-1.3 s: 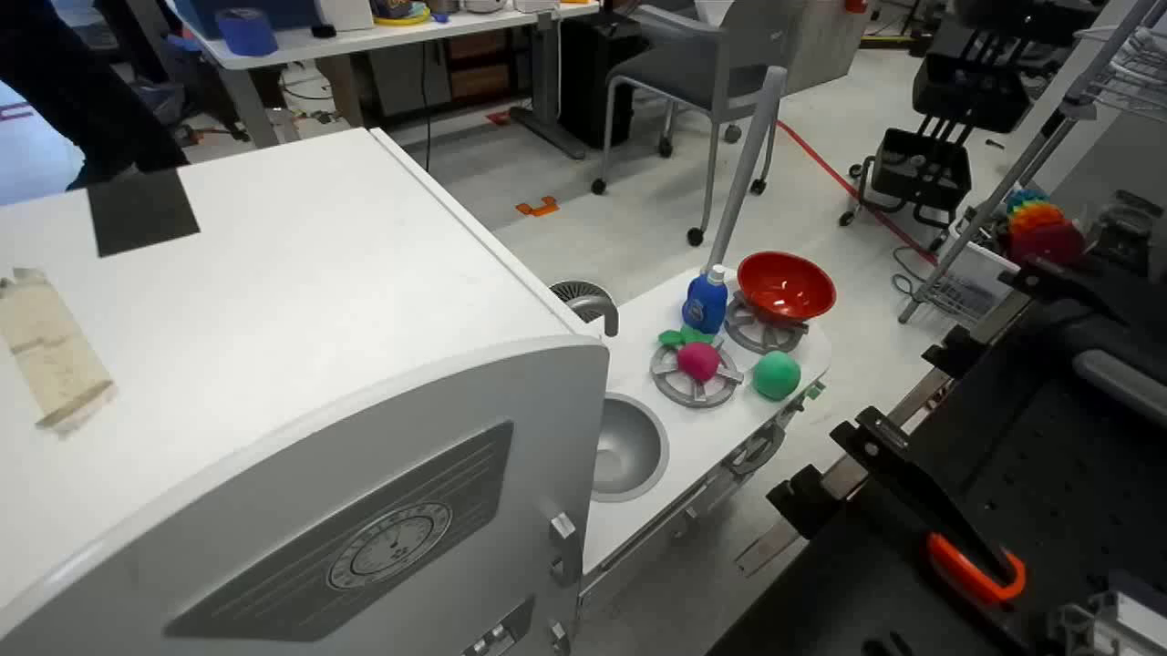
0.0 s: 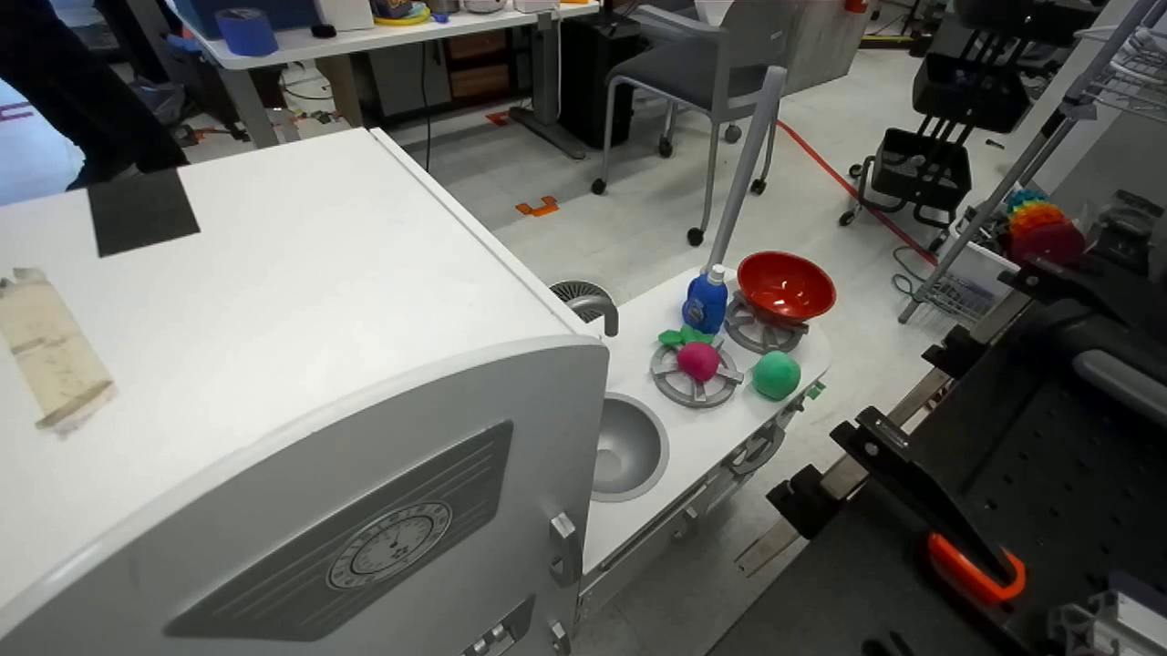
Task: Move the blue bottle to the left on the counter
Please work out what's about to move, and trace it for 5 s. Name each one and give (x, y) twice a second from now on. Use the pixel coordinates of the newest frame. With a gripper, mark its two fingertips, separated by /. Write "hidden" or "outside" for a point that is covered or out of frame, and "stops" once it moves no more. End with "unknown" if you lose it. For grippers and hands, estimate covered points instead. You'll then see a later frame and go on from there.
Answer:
blue bottle with white cap: (706, 302) (706, 302) (706, 302) (706, 302) (706, 302) (706, 302) (706, 302) (703, 302) (684, 290) (627, 289) (625, 328)
gripper: outside outside (788, 42)/(701, 25) (736, 160)/(666, 148) (739, 226)/(677, 221) (743, 264)/(685, 263) (745, 274)/(691, 275) (722, 280)/(700, 280) (697, 266)/(680, 267) (639, 261)/(621, 262) (636, 299)/(618, 301)

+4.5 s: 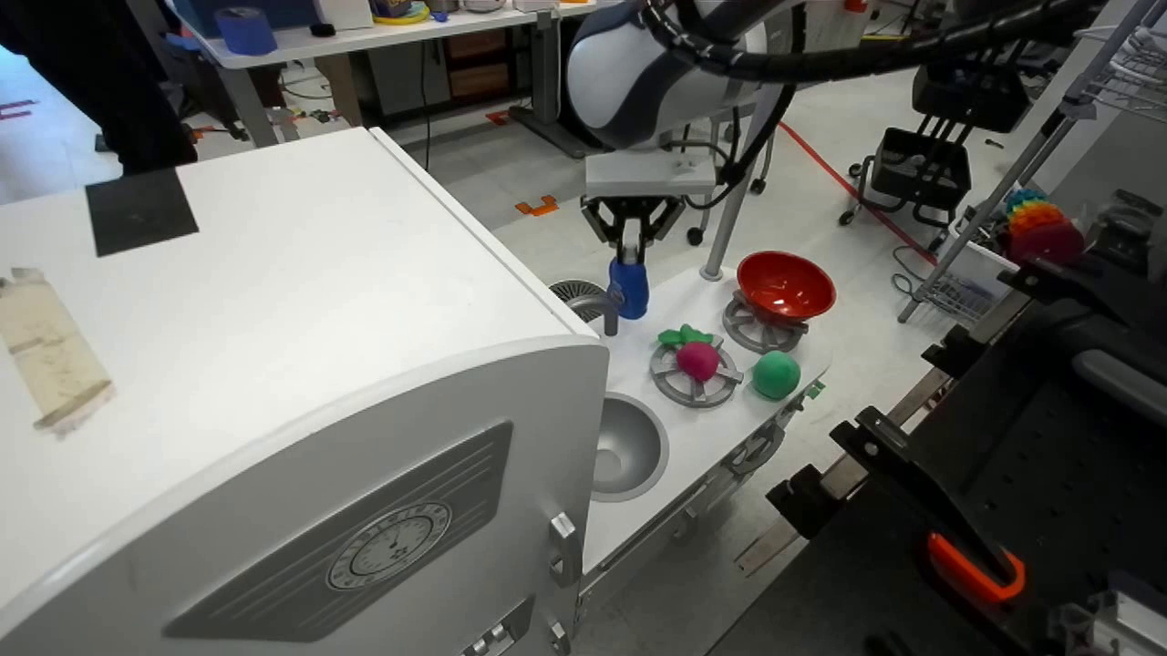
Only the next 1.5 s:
blue bottle with white cap: (627, 286) (626, 325) (634, 335) (636, 337)
gripper: (641, 259)/(623, 259) (635, 298)/(617, 299) (646, 306)/(628, 308) (666, 302)/(618, 307)

